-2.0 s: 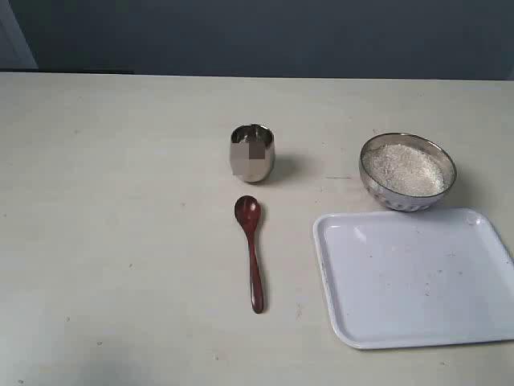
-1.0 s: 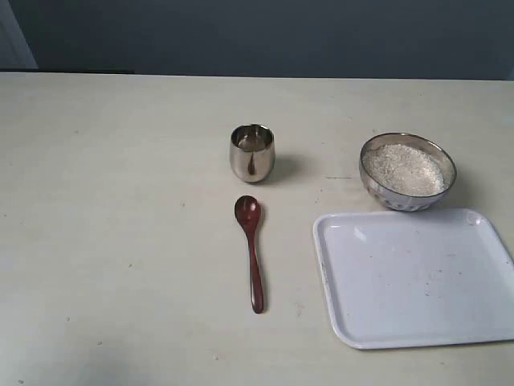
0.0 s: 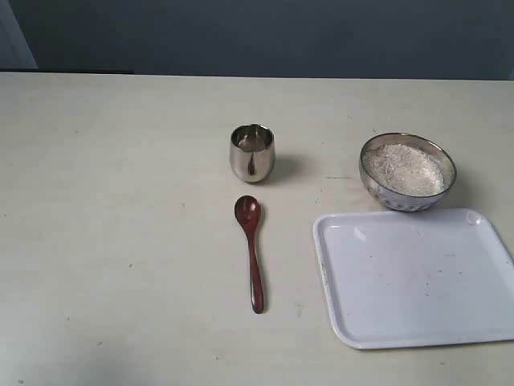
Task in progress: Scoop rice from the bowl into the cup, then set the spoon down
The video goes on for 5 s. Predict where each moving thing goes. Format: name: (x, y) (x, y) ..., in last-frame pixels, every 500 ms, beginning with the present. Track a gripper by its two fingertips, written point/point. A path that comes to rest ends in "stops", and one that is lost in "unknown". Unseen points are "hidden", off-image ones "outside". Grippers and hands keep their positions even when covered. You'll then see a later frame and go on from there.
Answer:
dark red wooden spoon: (251, 253) (251, 253) (251, 253) (251, 253) (251, 253) (251, 253) (251, 253) (241, 255) (243, 235) (316, 166) (422, 109)
robot's right gripper: outside outside (461, 159)/(462, 159) (233, 200)/(234, 199) (245, 247)/(245, 247) (222, 262)/(256, 245) (239, 288)/(274, 268) (252, 286)/(263, 279) (261, 264)/(271, 253) (339, 189)/(347, 175) (443, 143)/(456, 133)

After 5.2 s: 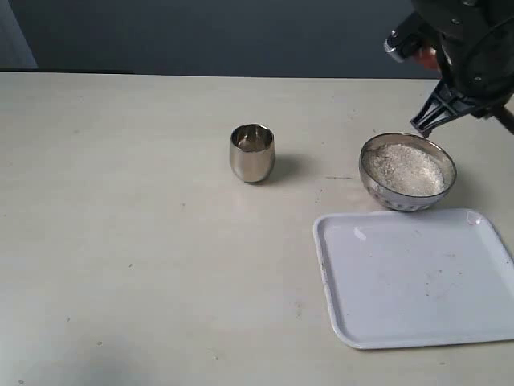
dark red wooden spoon: (464, 87) (441, 75) (426, 74) (447, 111) (462, 133) (444, 155) (448, 160) (448, 165) (442, 167) (434, 173) (430, 179)
robot's right gripper: (485, 111)/(499, 100) (479, 29)/(497, 22) (437, 134)/(446, 124) (465, 145)/(477, 137) (478, 155)/(490, 145) (491, 144)/(497, 130) (491, 171)/(493, 156) (481, 180)/(484, 166) (470, 181)/(473, 168) (455, 189)/(459, 176) (449, 205)/(453, 192)

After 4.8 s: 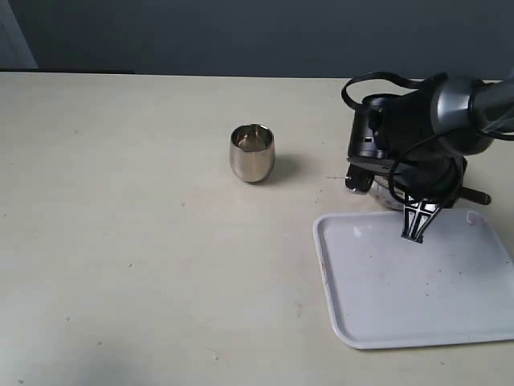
dark red wooden spoon: (430, 177) (429, 182) (425, 185) (427, 182) (435, 183) (432, 189) (430, 191) (410, 151) (342, 130) (323, 136) (298, 138)
steel bowl of rice: (410, 171) (408, 171) (405, 171) (401, 170) stops
robot's right gripper: (451, 199)/(455, 186) (448, 208)/(452, 196) (440, 211)/(446, 199) (442, 209)/(448, 197) (456, 204)/(463, 193) (457, 215)/(467, 205) (449, 219)/(458, 210) (420, 178)/(431, 169) (357, 155)/(366, 145) (339, 160)/(346, 149) (318, 159)/(324, 148)

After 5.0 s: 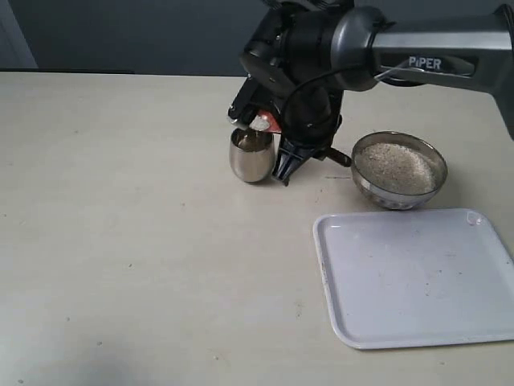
dark red wooden spoon: (298, 138) (300, 129) (294, 132) (293, 129) (298, 131) (295, 127) (292, 128) (289, 131) (291, 132) (299, 129) (300, 125)
robot's right gripper: (318, 159)/(324, 148) (322, 146)/(328, 134) (315, 146)/(319, 134) (315, 141)/(320, 129) (322, 143)/(326, 131) (322, 139)/(325, 127) (324, 138)/(326, 125) (313, 134)/(314, 121) (312, 136)/(313, 124) (323, 133)/(325, 121) (323, 130)/(325, 117)

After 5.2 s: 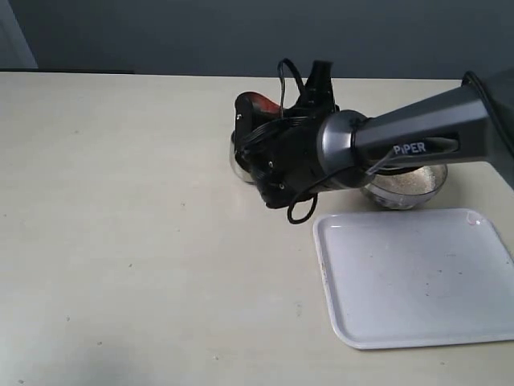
dark red wooden spoon: (300, 124) (281, 109) (337, 89) (407, 146) (439, 260) (431, 240) (420, 235) (417, 241) (417, 257) stops
robot's right gripper: (323, 124)/(325, 112) (303, 127)/(308, 115) (350, 103)/(360, 90) (440, 191)/(453, 178) (480, 318)/(490, 304) (458, 282)/(471, 271) (443, 279)/(457, 269) (426, 287)/(461, 262) (449, 241)/(450, 240) (469, 101)/(469, 101) outside

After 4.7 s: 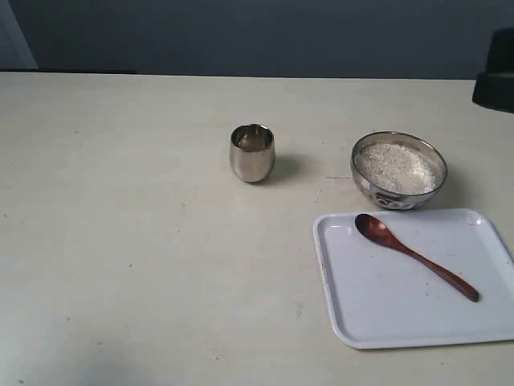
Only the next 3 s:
robot's right gripper: (491, 88)/(491, 88) outside outside outside outside stops

